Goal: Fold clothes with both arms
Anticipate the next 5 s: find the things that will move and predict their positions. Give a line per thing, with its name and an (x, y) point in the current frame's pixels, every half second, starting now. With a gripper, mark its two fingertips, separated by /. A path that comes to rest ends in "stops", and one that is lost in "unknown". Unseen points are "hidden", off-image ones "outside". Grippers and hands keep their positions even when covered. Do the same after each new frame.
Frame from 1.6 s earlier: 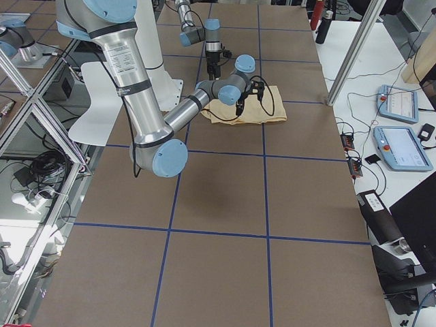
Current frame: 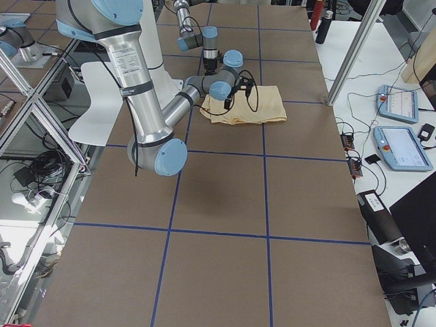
pale yellow shirt: (245, 105) (245, 105) (245, 105) (245, 105) (245, 105) (245, 105) (245, 105) (246, 104) (243, 104) (234, 102) (231, 101)
robot's left gripper: (211, 91)/(211, 91) (213, 89)/(213, 89) (213, 89)/(214, 89) (213, 89)/(213, 89) (213, 89)/(213, 89) (213, 89)/(213, 89) (213, 89)/(213, 89) (213, 89)/(213, 89) (213, 88)/(213, 88) (202, 86)/(202, 86) (192, 84)/(192, 84)
robot's right gripper: (230, 95)/(226, 109) (217, 99)/(210, 111) (213, 106)/(206, 116) (211, 108)/(205, 118) (210, 111)/(205, 118) (209, 111)/(205, 118) (211, 111)/(207, 116) (210, 114)/(209, 115) (209, 112)/(209, 112) (199, 105)/(199, 106) (194, 102)/(193, 102)

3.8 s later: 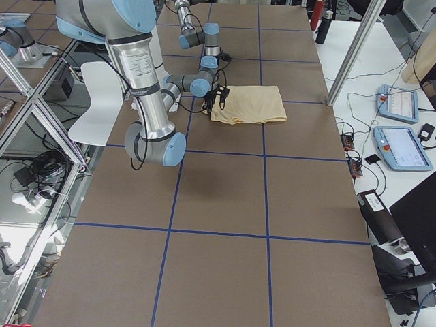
pale yellow shirt: (246, 104) (237, 103) (229, 101) (235, 101) (240, 100) (244, 100) (245, 101) stops
robot's left gripper: (213, 89)/(213, 89) (208, 86)/(209, 86) (192, 85)/(192, 85) (204, 79)/(204, 79) (233, 73)/(233, 73) (248, 74)/(248, 74) (251, 79)/(252, 79) (253, 81)/(253, 81) (255, 73)/(259, 76) (258, 59)/(261, 63) (259, 55)/(262, 59)
robot's right gripper: (210, 114)/(209, 114) (204, 108)/(204, 108) (192, 102)/(192, 103) (207, 99)/(207, 99) (233, 96)/(233, 96) (254, 98)/(253, 98) (258, 101)/(258, 102) (258, 102)/(258, 103) (264, 96)/(260, 105) (253, 86)/(249, 98) (241, 91)/(240, 102)

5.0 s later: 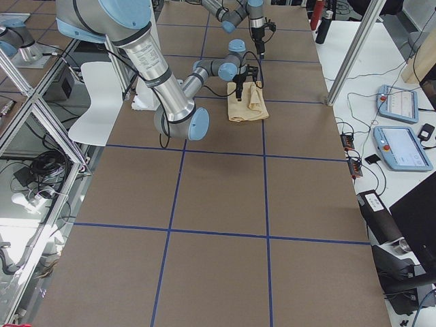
robot's left gripper: (259, 55)/(262, 59) (259, 55)/(262, 59) (258, 55)/(261, 60) (259, 54)/(262, 59) (261, 52)/(264, 56) (264, 35)/(263, 40) (272, 14)/(270, 21) (266, 7)/(263, 15) (260, 5)/(256, 13) outside/(254, 5) outside
robot's right gripper: (241, 91)/(240, 101) (247, 94)/(248, 104) (260, 93)/(261, 103) (272, 86)/(275, 97) (273, 81)/(275, 93) (274, 90)/(276, 101) (280, 112)/(284, 126) (267, 136)/(271, 152) (261, 162)/(265, 178) (250, 192)/(255, 212) (239, 199)/(240, 221)

